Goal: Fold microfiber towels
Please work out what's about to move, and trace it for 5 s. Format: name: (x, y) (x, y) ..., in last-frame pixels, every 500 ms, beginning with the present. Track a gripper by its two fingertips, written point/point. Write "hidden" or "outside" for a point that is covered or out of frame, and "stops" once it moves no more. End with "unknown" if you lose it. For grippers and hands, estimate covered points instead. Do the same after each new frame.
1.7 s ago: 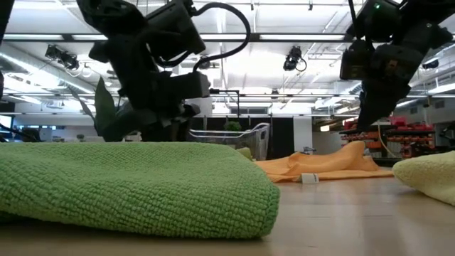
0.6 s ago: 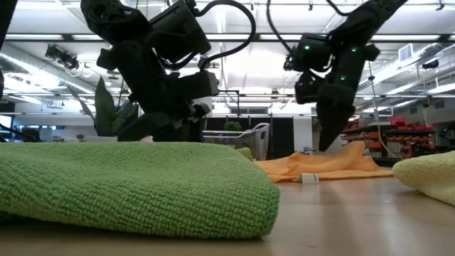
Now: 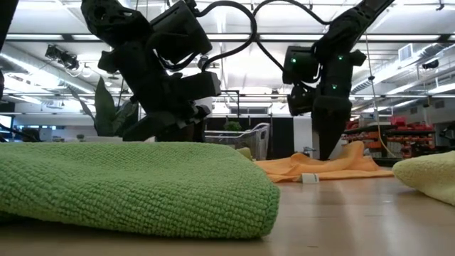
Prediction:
robot's left gripper: (209, 175)/(203, 182) (214, 172)/(211, 176) (215, 169)/(215, 170) (217, 166)/(217, 166) stops
robot's right gripper: (324, 160)/(324, 161) (331, 155)/(331, 155) (327, 149)/(327, 149) (307, 137)/(307, 137) (309, 135)/(308, 136) (316, 158)/(315, 160) (307, 152)/(306, 154) (302, 156)/(300, 157) (308, 155)/(306, 157) (314, 155)/(311, 157) (314, 159)/(311, 159)

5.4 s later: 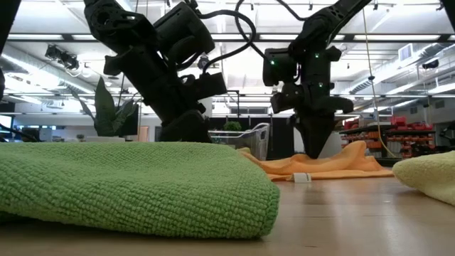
robot's left gripper: (220, 163)/(220, 164) (220, 164)/(220, 165) (220, 165)/(220, 165) (220, 165)/(220, 165) (220, 165)/(220, 165) (220, 164)/(220, 165) (219, 178)/(219, 181) (218, 177)/(218, 182) (224, 174)/(225, 177) (224, 174)/(224, 174) (220, 155)/(222, 157)
robot's right gripper: (315, 159)/(311, 159) (296, 146)/(292, 146) (300, 144)/(296, 145) (303, 150)/(299, 151) (306, 154)/(302, 155) (310, 161)/(306, 161) (309, 161)/(305, 161) (314, 162)/(307, 162) (310, 162)/(309, 162) (305, 142)/(305, 142) (313, 134)/(313, 134)

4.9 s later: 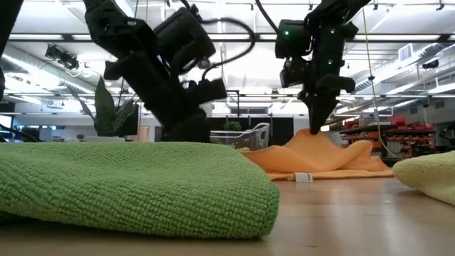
orange microfiber towel: (304, 160) (304, 160) (303, 160) (302, 160) (302, 160) (302, 160) (302, 160) (302, 160) (297, 154) (279, 126) (276, 95)
robot's left gripper: (220, 166)/(221, 168) (209, 158)/(211, 160) (200, 166)/(202, 166) (200, 156)/(205, 156) (193, 163)/(202, 161) (201, 162)/(211, 156) (209, 167)/(218, 160) (214, 163)/(214, 163) (221, 132)/(221, 132) (211, 76)/(211, 75) (216, 21)/(216, 21)
robot's right gripper: (314, 134)/(314, 134) (309, 135)/(309, 135) (307, 135)/(307, 135) (306, 135)/(306, 135) (305, 135)/(305, 135) (305, 135)/(305, 135) (304, 134)/(304, 134) (304, 134)/(304, 134) (310, 123)/(310, 123) (334, 74)/(334, 74) (337, 36)/(337, 36)

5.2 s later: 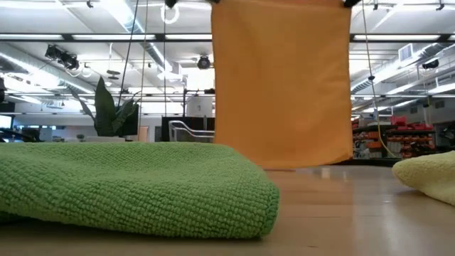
orange microfiber towel: (282, 83) (288, 83) (293, 82) (290, 102) (282, 132) (283, 148) (289, 154) (294, 158) (296, 161) (297, 165) (299, 169)
robot's left gripper: (219, 0)/(219, 0) outside outside (209, 29)/(209, 29) (214, 79)/(214, 79) (214, 104)/(214, 104) (209, 128)/(209, 128) (211, 130)/(211, 130) (207, 155)/(207, 154) (204, 159)/(208, 153) (191, 157)/(199, 145)
robot's right gripper: (346, 10)/(346, 10) outside outside (369, 41)/(369, 41) (356, 101)/(356, 101) (360, 108)/(360, 108) (380, 117)/(380, 117) (401, 135)/(401, 135) (409, 152)/(408, 152) (422, 158)/(416, 162) outside/(448, 163)

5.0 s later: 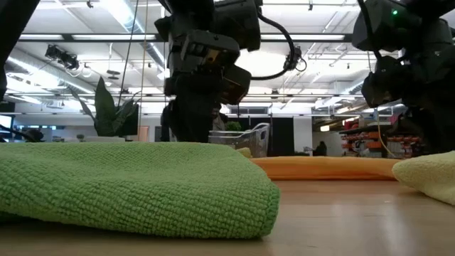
robot's left gripper: (191, 157)/(199, 145) (209, 124)/(218, 114) (201, 131)/(211, 124) (194, 153)/(204, 143) (186, 157)/(198, 145) (187, 159)/(199, 148) (188, 159)/(200, 148) (188, 159)/(200, 148) (188, 159)/(200, 148) (187, 159)/(198, 147) (209, 149)/(213, 144)
robot's right gripper: outside/(448, 163) (401, 132)/(398, 140) (385, 109)/(387, 120) (395, 116)/(400, 130) (386, 139)/(395, 152) (381, 148)/(393, 160) (381, 162)/(394, 172) (368, 167)/(382, 178) (364, 169)/(376, 178) (350, 162)/(352, 164) (348, 162)/(349, 163)

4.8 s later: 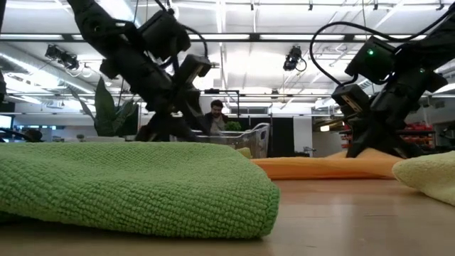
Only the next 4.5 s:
orange microfiber towel: (301, 167) (301, 166) (301, 166) (299, 162) (289, 155) (275, 155) (259, 154) (243, 152) (236, 153) (234, 156)
robot's left gripper: (203, 145)/(210, 135) (218, 159)/(218, 159) (221, 162)/(223, 161) (225, 177)/(226, 177) (231, 174)/(231, 173) (217, 149)/(217, 149) (181, 134)/(183, 133) (150, 142)/(152, 142) (129, 113)/(130, 113) (128, 85)/(129, 84)
robot's right gripper: (349, 162)/(350, 163) (347, 160)/(348, 160) (346, 158)/(346, 159) (327, 139)/(327, 139) (311, 127)/(311, 127) (272, 125)/(272, 125) (258, 130)/(258, 130) (224, 121)/(224, 121) (220, 120)/(220, 120) (216, 129)/(216, 129)

